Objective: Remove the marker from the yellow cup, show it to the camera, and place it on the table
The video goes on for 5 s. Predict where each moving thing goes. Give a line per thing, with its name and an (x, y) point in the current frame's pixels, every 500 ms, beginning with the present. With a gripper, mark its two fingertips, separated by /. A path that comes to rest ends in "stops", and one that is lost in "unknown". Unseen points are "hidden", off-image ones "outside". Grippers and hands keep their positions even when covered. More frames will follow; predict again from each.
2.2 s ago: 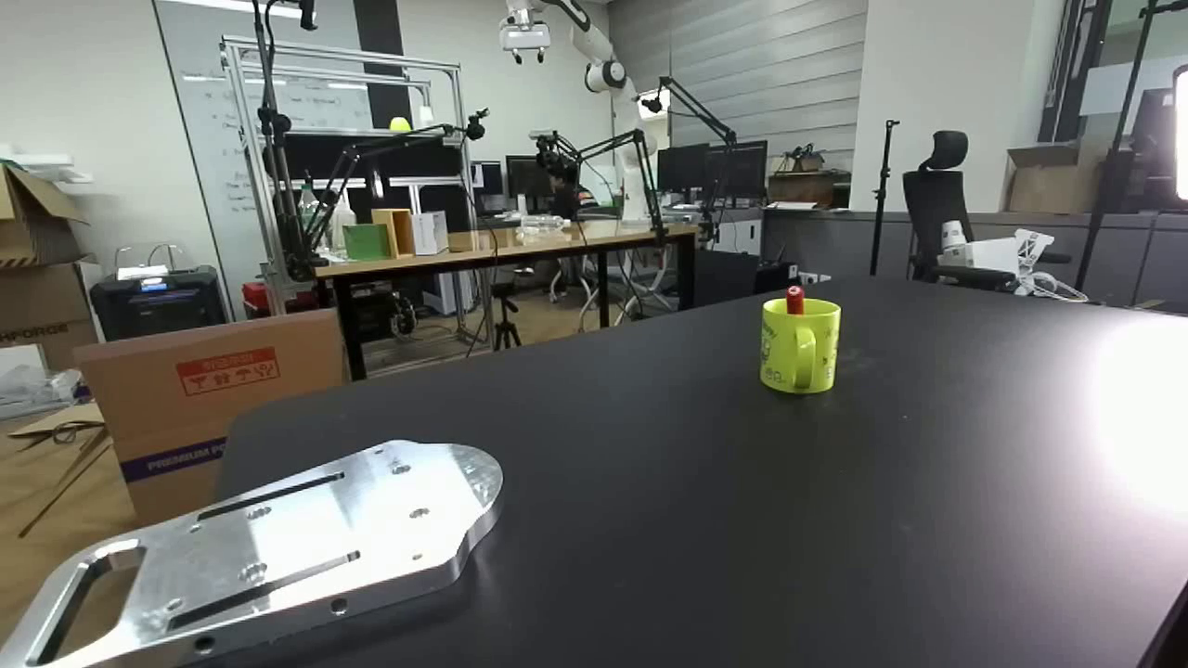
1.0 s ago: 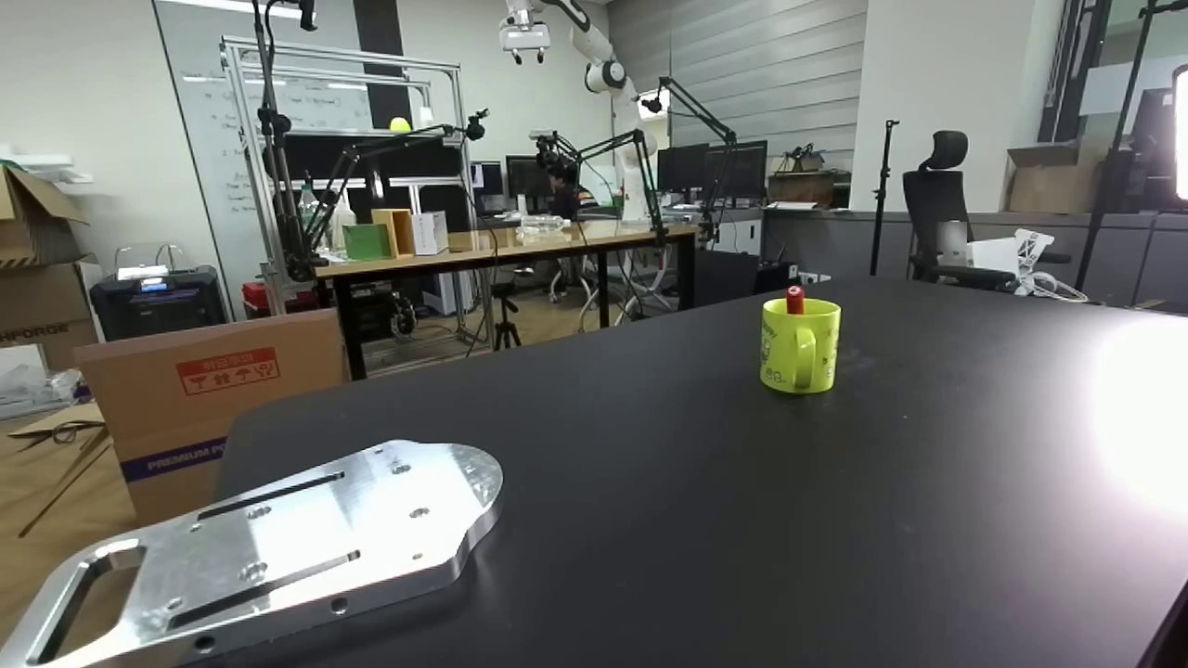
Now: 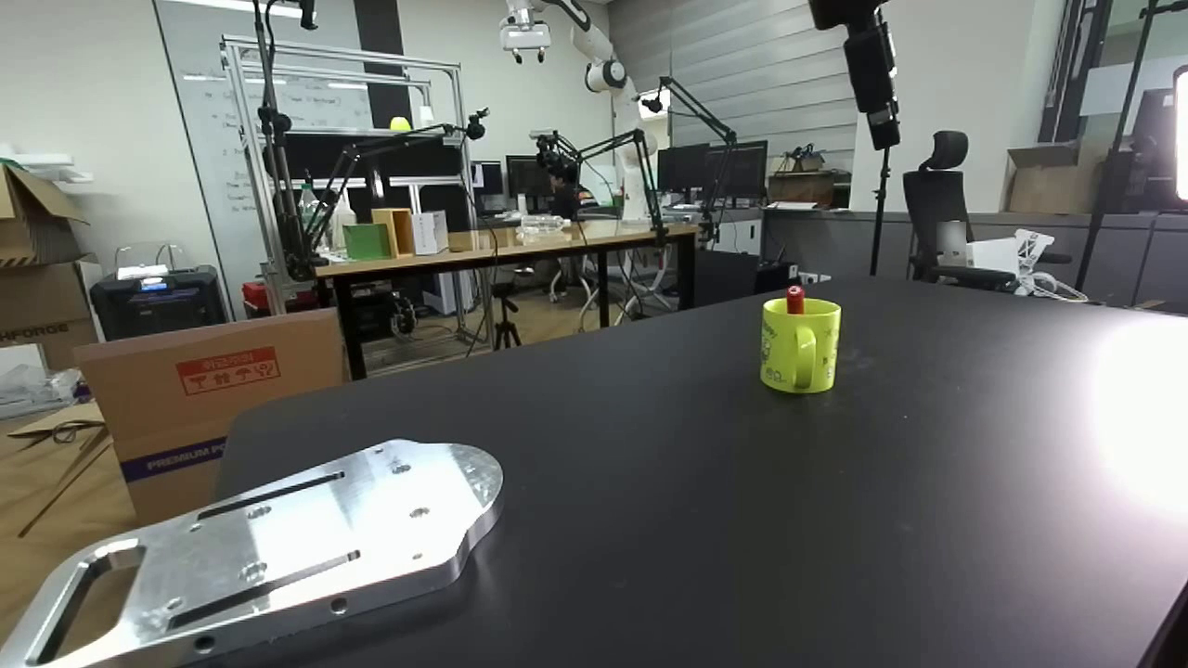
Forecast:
gripper: (886, 117)/(887, 145) (822, 161)/(841, 184) (799, 186)/(821, 209) (784, 198)/(805, 224) (787, 240)/(809, 270) (785, 260)/(805, 294) (793, 283)/(806, 307) (799, 300)/(802, 305) (793, 295)/(793, 296) (791, 281)/(797, 299) (782, 274)/(792, 308)

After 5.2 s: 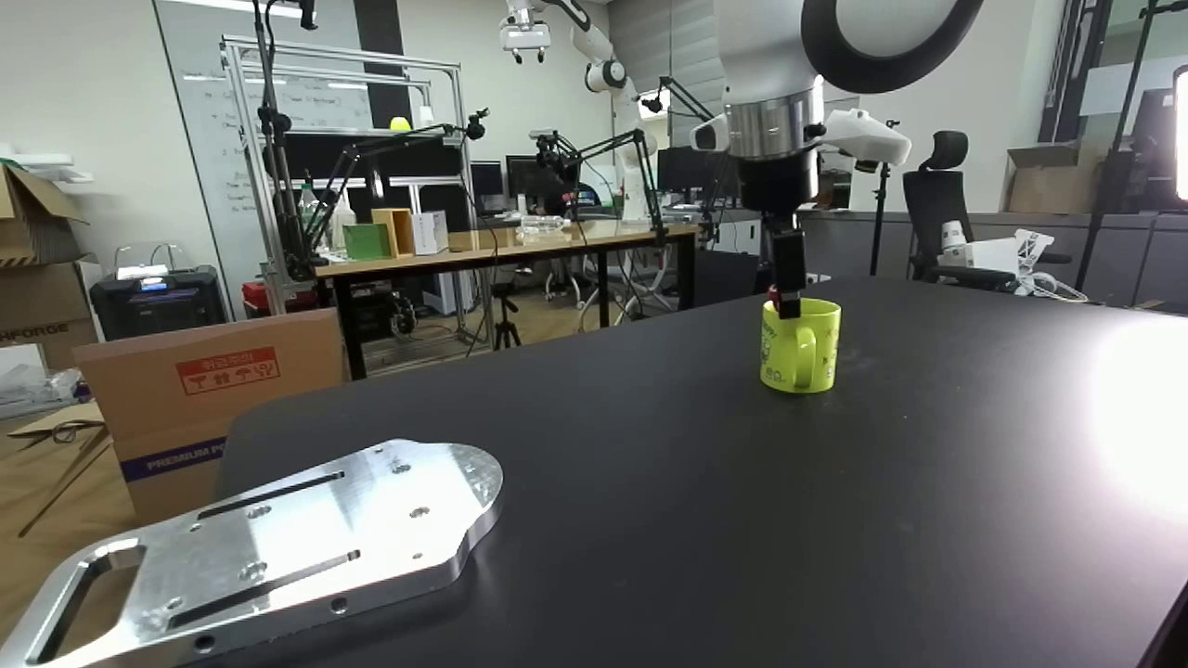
red-capped marker: (794, 330) (796, 331) (802, 330) (809, 300) (832, 225) hidden hidden (1186, 319) (1182, 318) (1152, 312) (1122, 306)
gripper: (778, 279)/(788, 315) (776, 298)/(781, 318) (773, 303)/(775, 312) (766, 275)/(767, 284) (798, 194)/(799, 202) (988, 195)/(990, 203) (1151, 272)/(1150, 279) (1147, 295)/(1143, 300) (1146, 294)/(1142, 300) (1146, 294)/(1142, 300) (1119, 288)/(1115, 293)

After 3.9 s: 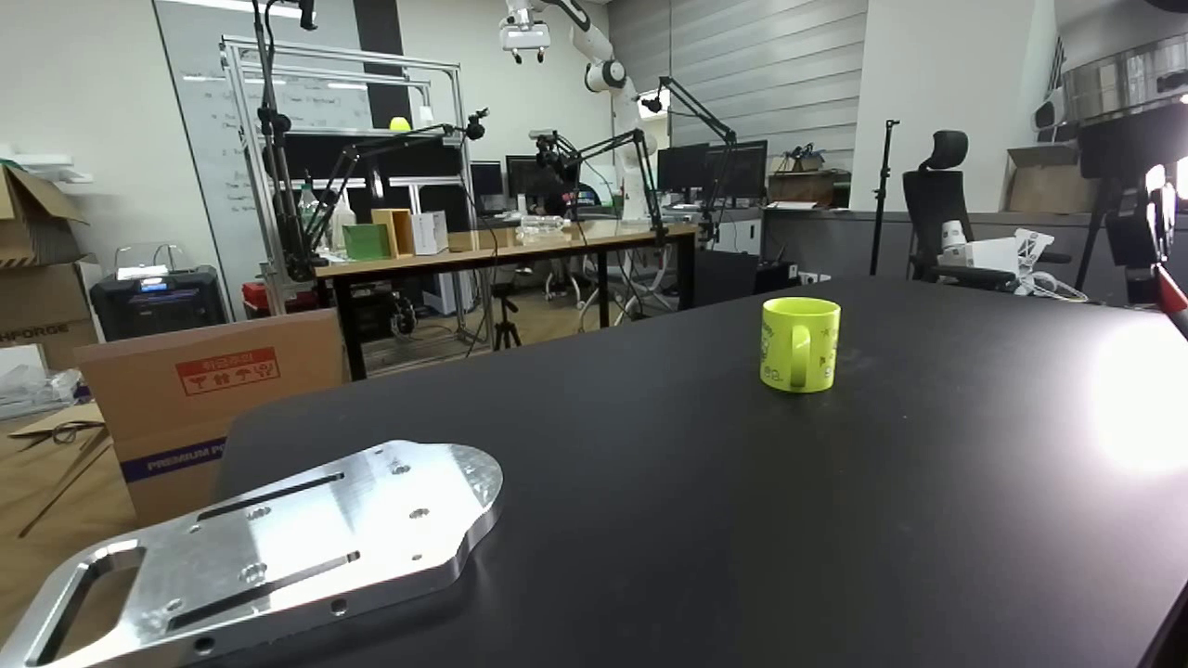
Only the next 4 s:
red-capped marker: (1186, 319) (1156, 313) (1126, 307) (1092, 294) (1058, 288) (1037, 301) (1014, 310) (998, 323) (1019, 319)
gripper: (1146, 294)/(1143, 300) (1146, 294)/(1142, 300) (1130, 291)/(1126, 296) (1058, 258)/(1051, 262) (1035, 260)/(1027, 263) (1015, 278)/(1007, 280) (1007, 274)/(997, 277) (1008, 258)/(982, 266) (1024, 225)/(992, 236)

